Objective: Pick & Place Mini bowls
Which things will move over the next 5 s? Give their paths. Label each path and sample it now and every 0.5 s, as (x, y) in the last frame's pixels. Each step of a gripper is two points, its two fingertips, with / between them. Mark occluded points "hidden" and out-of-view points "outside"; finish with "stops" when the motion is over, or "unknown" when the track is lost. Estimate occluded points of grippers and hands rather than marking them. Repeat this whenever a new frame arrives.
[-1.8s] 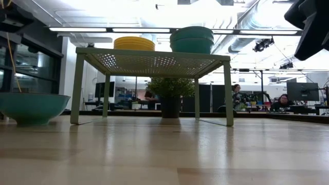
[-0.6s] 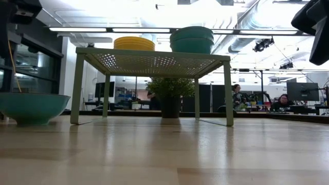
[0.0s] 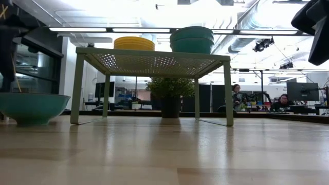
teal mini bowl: (32, 108) (34, 108) (35, 108) (36, 108) (31, 105) (18, 92) (18, 63) (60, 27) (125, 13) (178, 1) (181, 1)
robot's left gripper: (10, 75)/outside (34, 95)/(19, 102) (32, 99)/(18, 106) (23, 104)/(21, 104) (11, 106)/(10, 106) outside outside outside outside outside outside
robot's right gripper: outside/(315, 62) outside/(314, 61) outside/(314, 62) outside/(314, 62) outside/(314, 62) outside/(315, 62) outside/(315, 62) outside/(316, 62) outside outside outside/(311, 40)

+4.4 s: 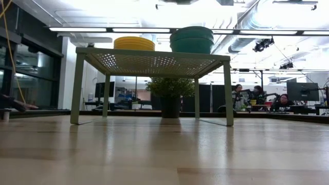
teal mini bowl: (177, 1) (181, 1) (184, 1) (183, 2) (182, 5) (180, 10) (182, 9) (182, 10) (184, 15) (186, 21) (188, 28)
robot's left gripper: outside outside outside outside (164, 3)/(164, 3) (165, 12)/(165, 12) (167, 11)/(166, 12) (168, 14)/(168, 14) (168, 15)/(168, 15) (171, 24)/(171, 24) (174, 29)/(174, 29)
robot's right gripper: outside outside/(318, 40) (303, 16)/(289, 27) (296, 5)/(280, 16) (280, 27)/(267, 36) (277, 30)/(264, 39) (268, 43)/(258, 50) (267, 45)/(257, 51) (269, 42)/(259, 48) stops

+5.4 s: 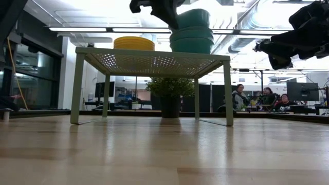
teal mini bowl: (190, 24) (190, 26) (191, 29) (192, 31) stops
robot's left gripper: (175, 27)/(175, 27) (178, 29)/(176, 30) (177, 30)/(175, 31) (183, 28)/(173, 31) (181, 28)/(172, 32) (179, 16)/(171, 20) (195, 7)/(191, 8) outside outside (190, 6)/(196, 3) (179, 18)/(184, 15)
robot's right gripper: (270, 42)/(260, 49) (270, 42)/(260, 49) (270, 42)/(260, 49) (271, 42)/(260, 49) (271, 42)/(261, 49) (271, 42)/(261, 49) (271, 42)/(261, 49) (271, 42)/(261, 49) (271, 42)/(261, 50) (270, 49)/(260, 57) (270, 49)/(260, 56)

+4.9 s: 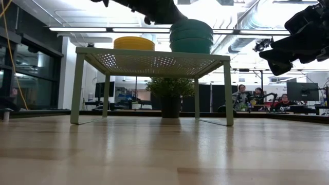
robot's left gripper: (179, 18)/(184, 15) (177, 25)/(182, 22) (162, 9)/(165, 7) (104, 21)/(104, 19) (94, 33)/(92, 32) (94, 56)/(90, 58) (89, 51)/(84, 53) (85, 50)/(78, 47) (84, 44)/(76, 40) stops
robot's right gripper: (270, 49)/(260, 56) (270, 49)/(260, 57) (271, 48)/(261, 56) (270, 49)/(260, 57) (269, 49)/(260, 57) (270, 48)/(261, 57) (271, 48)/(261, 57) (270, 49)/(260, 57) (260, 51)/(254, 57) stops

